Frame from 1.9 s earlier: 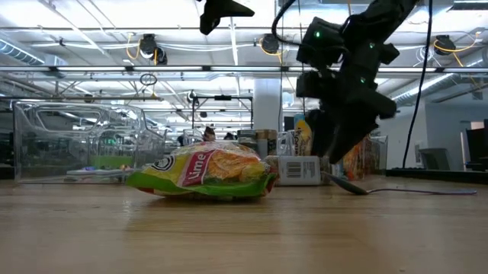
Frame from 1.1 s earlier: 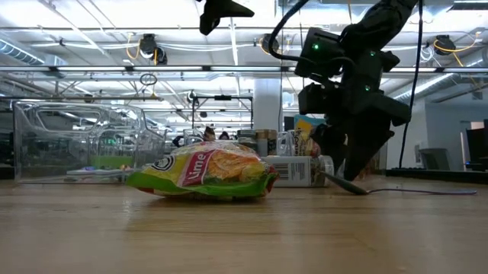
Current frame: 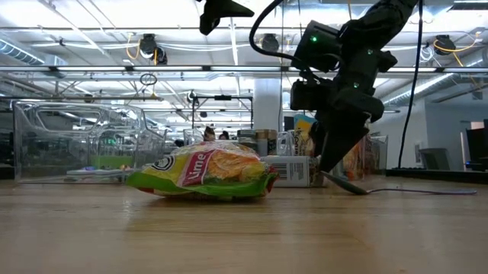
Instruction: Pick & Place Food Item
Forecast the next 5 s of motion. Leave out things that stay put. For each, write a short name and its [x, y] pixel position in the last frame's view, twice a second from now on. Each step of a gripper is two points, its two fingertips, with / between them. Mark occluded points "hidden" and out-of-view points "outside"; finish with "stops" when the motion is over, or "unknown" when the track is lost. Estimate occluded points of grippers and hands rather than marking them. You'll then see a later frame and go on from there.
spice jar with white barcode label: [294, 171] [294, 171] [292, 98] [283, 64] [274, 43] [271, 38] [271, 40] [277, 30] [283, 22] hidden hidden
robot's left gripper: [254, 14]/outside [254, 15]/outside [249, 22]/[253, 5] [266, 18]/[269, 0] [269, 24]/outside [267, 46]/[273, 18] [264, 52]/[270, 28] [266, 48]/[269, 32] [277, 26]/[281, 5] outside outside
robot's right gripper: [322, 174]/[316, 176] [322, 172]/[316, 174] [318, 100]/[313, 109] [309, 59]/[304, 74] [303, 45]/[298, 61] [299, 37]/[295, 54] [298, 37]/[294, 54] [297, 38]/[292, 55] [301, 6]/[296, 35] outside outside

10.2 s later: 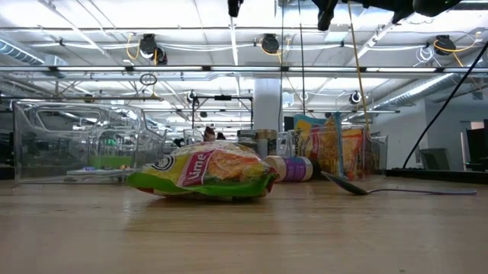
spice jar with white barcode label: hidden hidden hidden [284, 2] [274, 2] [271, 3] [271, 4] [271, 5] [264, 7] [233, 30] [207, 78]
robot's left gripper: outside outside outside outside outside outside outside outside outside [231, 10]/outside [209, 63]/[219, 57]
robot's right gripper: outside outside outside outside outside outside outside outside outside/[260, 1] outside/[279, 7] outside/[283, 25]

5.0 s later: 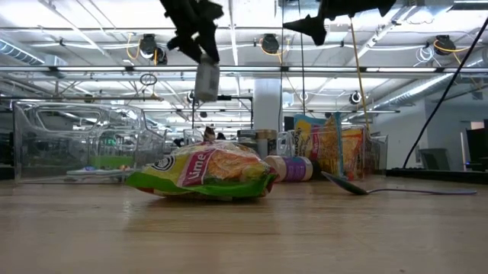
spice jar with white barcode label: [207, 78] [204, 103] [205, 116] [208, 133] [208, 149] [210, 151] stops
robot's left gripper: [209, 63]/[219, 57] [203, 87]/[216, 84] [203, 100]/[217, 97] [205, 116]/[220, 113] [205, 133]/[220, 132] [207, 134]/[222, 133] [207, 135]/[225, 133] [209, 116]/[225, 113] [212, 45]/[222, 28] outside [221, 15]/outside
robot's right gripper: outside/[283, 25] [283, 15]/[285, 39] [286, 23]/[287, 46] [285, 24]/[288, 47] [285, 23]/[288, 47] [285, 24]/[288, 47] [285, 24]/[288, 47] [285, 23]/[287, 47] [285, 23]/[288, 48] [278, 22]/[279, 50] [312, 16]/[305, 58]

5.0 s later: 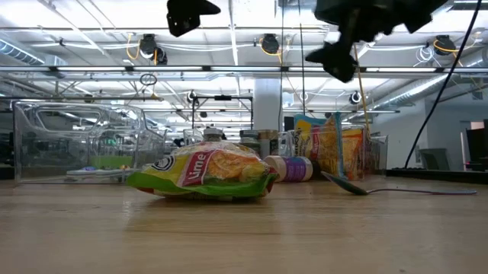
iridescent metal spoon: [389, 189] [389, 189] [389, 189] [391, 189] [391, 191] [390, 196] [390, 196] [390, 196] [347, 158] [306, 112] [273, 27]
robot's left gripper: [221, 15]/outside [217, 10]/outside [217, 4]/outside [219, 6]/outside [219, 7]/outside [220, 9]/outside [219, 9]/outside [219, 9]/outside [219, 9]/outside [219, 10]/outside [243, 17]/outside
robot's right gripper: [312, 16]/[305, 58] [357, 72]/[343, 115] [332, 154]/[325, 176] [339, 175]/[329, 191] [335, 181]/[332, 187] [329, 178]/[327, 183] [325, 170]/[322, 184] [324, 174]/[322, 180] [325, 195]/[325, 195] [286, 106]/[286, 106] [272, 27]/[272, 27]

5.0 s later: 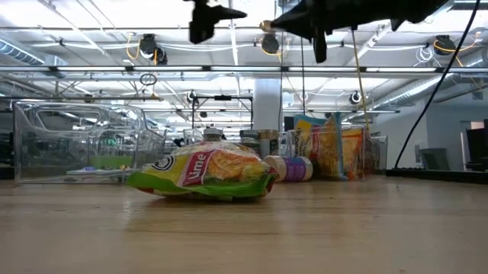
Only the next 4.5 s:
iridescent metal spoon: [273, 27] [271, 19] [271, 20] [260, 17] [214, 11] [141, 24] [125, 57] [117, 91] [111, 116] [109, 124]
robot's left gripper: [243, 17]/outside [270, 38]/[277, 5] [275, 30]/[276, 23] [273, 24]/[273, 24] [227, 13]/[228, 13] [138, 27]/[138, 27] [123, 51]/[124, 51] [123, 94]/[123, 94] [123, 120]/[124, 119] [110, 130]/[110, 130]
robot's right gripper: [272, 27]/[272, 27] [273, 19]/[273, 19] [273, 21]/[273, 21] [273, 11]/[275, 18] outside/[293, 16] [287, 10]/[292, 29] [284, 17]/[290, 35] [285, 25]/[291, 42] [286, 32]/[292, 48] [290, 40]/[295, 57]

